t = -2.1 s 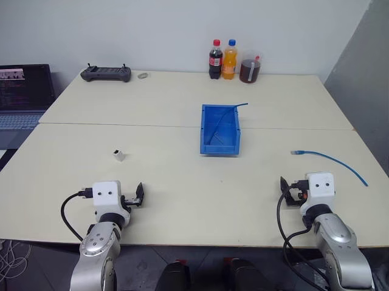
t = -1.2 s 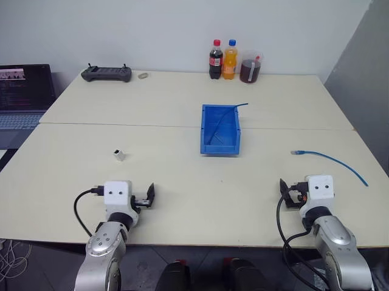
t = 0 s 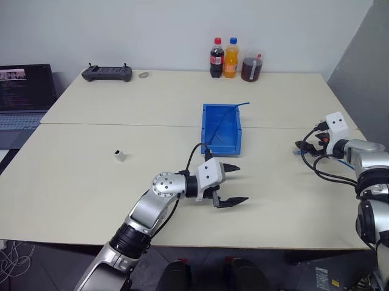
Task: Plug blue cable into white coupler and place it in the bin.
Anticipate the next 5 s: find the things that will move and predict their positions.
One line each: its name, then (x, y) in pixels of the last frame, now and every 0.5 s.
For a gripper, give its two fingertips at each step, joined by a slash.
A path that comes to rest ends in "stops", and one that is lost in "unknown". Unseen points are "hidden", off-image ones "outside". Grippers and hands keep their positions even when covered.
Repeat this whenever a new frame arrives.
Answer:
blue network cable with plug: (332, 159) (332, 159) (332, 159) (331, 161) (310, 177) (259, 189) (224, 193) (224, 193) (224, 193) (224, 193) (244, 174)
left gripper: (241, 169)/(249, 198) (238, 172)/(248, 201) (240, 172)/(251, 201) (239, 172)/(250, 201) (220, 180)/(232, 208) (180, 202)/(199, 226) (157, 216)/(182, 234) (159, 199)/(177, 221) (174, 178)/(178, 201) (186, 181)/(184, 196) (197, 179)/(198, 183)
right gripper: (295, 143)/(315, 135) (295, 155)/(312, 147) (297, 161)/(312, 150) (301, 158)/(305, 155) (283, 167)/(286, 164) (231, 186)/(233, 182) (197, 194)/(200, 184) (208, 200)/(211, 179) (225, 198)/(228, 175) (230, 196)/(238, 176) (228, 187)/(236, 170)

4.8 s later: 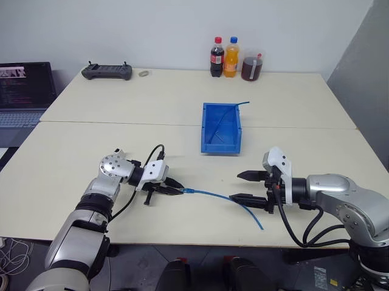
blue network cable with plug: (227, 198) (269, 139) (280, 158) (287, 158) (285, 160) (284, 159) (284, 151) (283, 146) (281, 144) stops
left gripper: (185, 189)/(184, 193) (216, 165)/(219, 169) (223, 183)/(226, 187) (226, 182)/(229, 187) (227, 185)/(230, 189) (228, 184)/(231, 189) (207, 182)/(217, 193) (175, 179)/(194, 189) (149, 172)/(170, 172) (122, 165)/(146, 155) (111, 162)/(132, 150)
right gripper: (229, 196)/(236, 176) (226, 173)/(235, 160) (235, 159)/(238, 156) (226, 184)/(225, 177) (230, 181)/(230, 177) (230, 179)/(232, 176) (231, 173)/(232, 169) (230, 169)/(231, 165) (229, 167)/(230, 164) stops

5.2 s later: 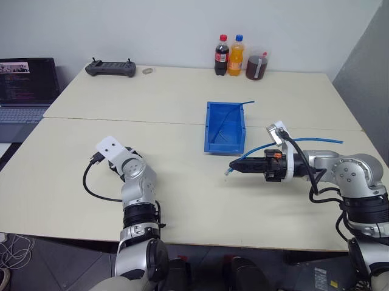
blue network cable with plug: (279, 142) (280, 145) (264, 144) (247, 145) (239, 155) (239, 154) (236, 156) (229, 158) (235, 143) (241, 119) (250, 99)
white coupler: hidden hidden hidden (198, 184) (199, 189) (199, 190) (197, 191) (194, 192) (195, 178) (197, 154) (211, 126)
left gripper: (111, 162)/(129, 150) (115, 160)/(123, 155) (159, 172)/(165, 173) (201, 182)/(205, 190) (202, 187)/(206, 197) (202, 187)/(206, 197) (201, 188)/(204, 198) (198, 189)/(201, 198) (196, 175)/(204, 187) (191, 156)/(208, 174) (195, 140)/(217, 152)
right gripper: (229, 166)/(230, 162) (230, 166)/(232, 162) (214, 170)/(215, 166) (198, 176)/(199, 170) (196, 184)/(198, 178) (198, 186)/(199, 181) (195, 188)/(196, 183) (189, 189)/(190, 184) (191, 171)/(193, 167) (196, 142)/(199, 138) (212, 116)/(215, 113)

